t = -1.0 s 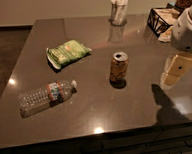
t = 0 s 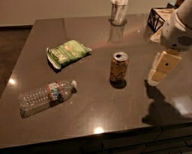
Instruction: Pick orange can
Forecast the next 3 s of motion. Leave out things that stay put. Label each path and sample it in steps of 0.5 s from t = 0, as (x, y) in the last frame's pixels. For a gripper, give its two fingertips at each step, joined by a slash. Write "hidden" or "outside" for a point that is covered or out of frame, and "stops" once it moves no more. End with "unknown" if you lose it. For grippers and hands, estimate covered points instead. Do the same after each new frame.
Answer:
orange can: (119, 68) (119, 68) (119, 68) (119, 68) (118, 63) (117, 55) (116, 48)
robot gripper: (152, 84)/(152, 39) (133, 82)/(137, 42) (118, 80)/(126, 43) (114, 76)/(122, 46) (113, 69)/(120, 44) (112, 59)/(118, 40) (112, 50)/(117, 35)

